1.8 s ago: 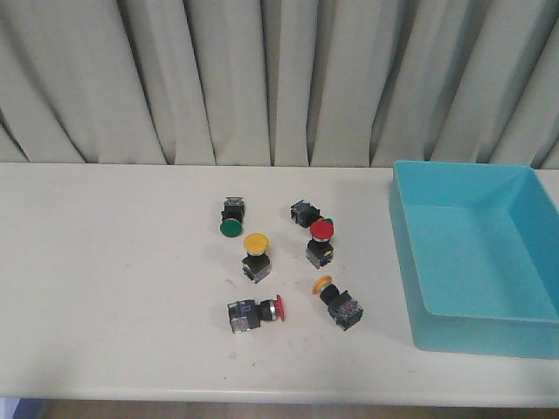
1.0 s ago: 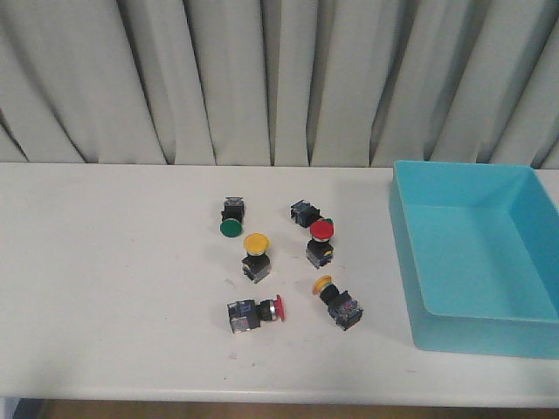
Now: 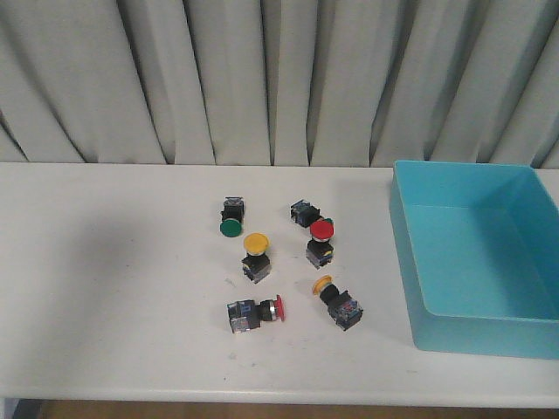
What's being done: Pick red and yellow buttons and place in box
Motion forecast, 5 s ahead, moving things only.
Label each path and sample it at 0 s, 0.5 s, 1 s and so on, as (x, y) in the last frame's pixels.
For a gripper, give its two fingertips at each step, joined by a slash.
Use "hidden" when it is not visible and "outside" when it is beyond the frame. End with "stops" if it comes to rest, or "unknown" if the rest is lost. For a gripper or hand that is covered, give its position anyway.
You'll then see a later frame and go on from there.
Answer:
red mushroom push button: (321, 244) (321, 244) (321, 244) (321, 244) (321, 244) (321, 244) (325, 232) (338, 180) (364, 166) (392, 186) (408, 184)
robot's left gripper: outside (30, 90)/(54, 94) (154, 137)/(203, 148) (328, 154)/(363, 168) (326, 206)/(356, 223) (317, 230)/(347, 246) (316, 235)/(334, 244) (327, 153)/(349, 160) (356, 128)/(383, 131) (381, 174)/(408, 174) (386, 177)/(413, 178)
robot's right gripper: outside (505, 102)/(545, 96) (469, 147)/(535, 140) (470, 176)/(530, 171) (463, 196)/(519, 190) (462, 197)/(516, 192) (462, 197)/(516, 192) (421, 220)/(467, 197) (362, 244)/(403, 208) (368, 226)/(411, 192) (380, 212)/(400, 197)

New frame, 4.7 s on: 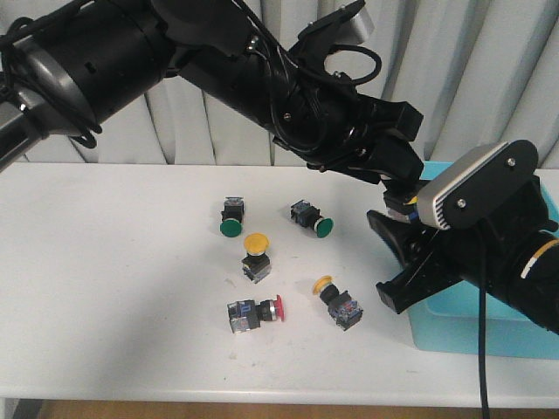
red mushroom push button: (402, 189) (412, 180) (422, 170) (482, 136) (450, 218) (435, 247) (431, 254) stops
robot's left gripper: (385, 176)/(413, 175) (388, 176)/(414, 179) (346, 126)/(378, 149) outside (124, 69)/(124, 69) (142, 63)/(142, 63) (155, 37)/(178, 54) (205, 112)/(249, 133) (244, 194)/(281, 208) (242, 226)/(277, 239) (244, 247)/(275, 258)
robot's right gripper: (376, 217)/(404, 195) (380, 211)/(401, 196) (386, 207)/(407, 194) (468, 149)/(490, 146) (435, 238)/(452, 238) (424, 260)/(447, 261) (435, 210)/(472, 209) (473, 141)/(520, 138) (485, 116)/(536, 114) (482, 116)/(533, 115) (481, 119)/(532, 118)

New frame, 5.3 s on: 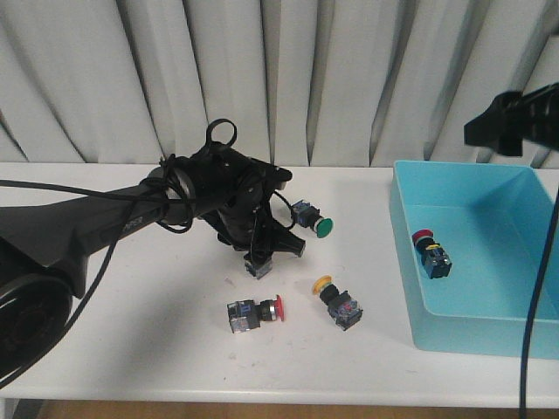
yellow mushroom push button: (258, 254) (269, 207) (307, 217) (336, 218) (345, 221) (347, 222) (398, 221) (461, 219) (500, 226) (486, 244) (475, 258)
robot's left gripper: (252, 247)/(271, 254) (258, 199)/(280, 203) (296, 210)/(319, 213) (322, 202)/(345, 205) (333, 212)/(356, 213) (334, 210)/(356, 213) (308, 204)/(337, 219) (148, 37)/(159, 46) (125, 31)/(125, 31) stops
robot's right gripper: (470, 137)/(518, 134) (360, 233)/(395, 201) (331, 244)/(366, 209) (329, 247)/(364, 212) (335, 241)/(362, 214) (339, 236)/(359, 218) (346, 228)/(367, 211) (457, 159)/(486, 153) (486, 248)/(509, 250) (463, 272)/(490, 274) (480, 186)/(517, 187)

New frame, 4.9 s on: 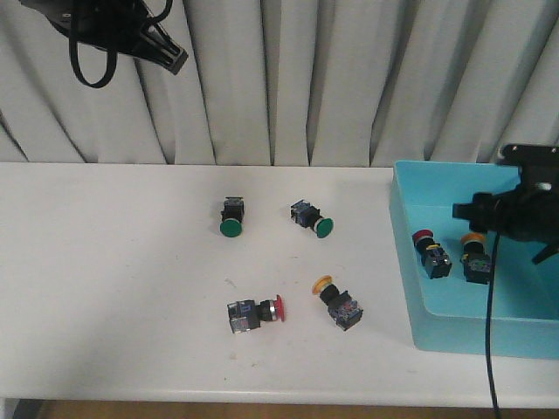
robot's left gripper: (125, 33)/(125, 33) (130, 36)/(130, 36) (131, 37)/(131, 37) (129, 41)/(129, 41) (129, 41)/(129, 41) (129, 41)/(129, 41) (78, 9)/(78, 9) (9, 219)/(9, 219) outside outside outside
robot's right gripper: (472, 220)/(507, 223) outside outside outside stops

